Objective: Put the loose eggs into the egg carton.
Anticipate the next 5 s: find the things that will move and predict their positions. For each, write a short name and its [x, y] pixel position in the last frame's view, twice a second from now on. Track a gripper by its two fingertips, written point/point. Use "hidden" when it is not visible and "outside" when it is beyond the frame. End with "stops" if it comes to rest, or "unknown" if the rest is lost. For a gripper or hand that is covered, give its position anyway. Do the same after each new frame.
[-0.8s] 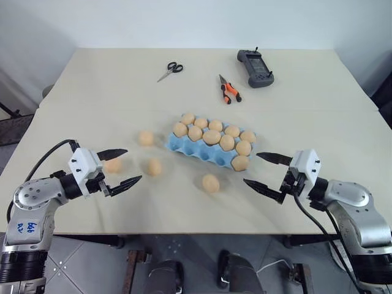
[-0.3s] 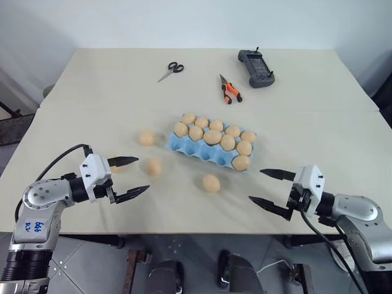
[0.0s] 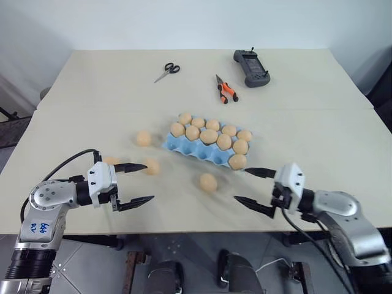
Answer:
brown egg: [208, 183] [209, 183] [215, 164] [221, 154] stops
brown egg: [153, 167] [153, 167] [153, 167] [153, 167] [153, 167] [153, 167] [153, 167] [152, 167] [177, 156] [202, 147] [203, 152]
left gripper: [148, 167]/[155, 196] [140, 170]/[148, 199] [137, 169]/[149, 195] [137, 164]/[152, 189] [116, 173]/[137, 193] [116, 174]/[139, 192] [142, 160]/[161, 176] [153, 157]/[167, 167] [185, 145]/[194, 156] [209, 133]/[218, 150] [183, 131]/[196, 152]
right gripper: [244, 170]/[234, 197] [218, 173]/[210, 193] [215, 157]/[205, 172] [221, 142]/[208, 161] [235, 157]/[226, 185] [242, 171]/[237, 204] [236, 171]/[230, 205] [231, 171]/[224, 203] [230, 168]/[221, 200] [230, 166]/[220, 198] [227, 166]/[217, 198]

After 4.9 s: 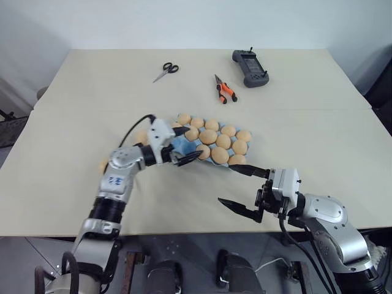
brown egg: [108, 165] [109, 165] [109, 165] [110, 164] [131, 156] [174, 144] [186, 145] stops
left gripper: [190, 129]/[203, 151] [151, 139]/[169, 156] [112, 149]/[135, 162] [96, 155]/[119, 163] [128, 150]/[145, 156] [173, 132]/[186, 148] [183, 119]/[195, 142] [138, 139]/[152, 163] [114, 144]/[130, 164] [128, 137]/[143, 150] [141, 125]/[157, 134]
right gripper: [228, 166]/[217, 198] [226, 166]/[217, 199] [224, 166]/[217, 199] [223, 166]/[216, 199] [223, 166]/[215, 197] [226, 162]/[216, 193] [228, 158]/[216, 189] [239, 161]/[227, 191] [246, 162]/[235, 192] [245, 160]/[234, 190] [245, 159]/[233, 189]

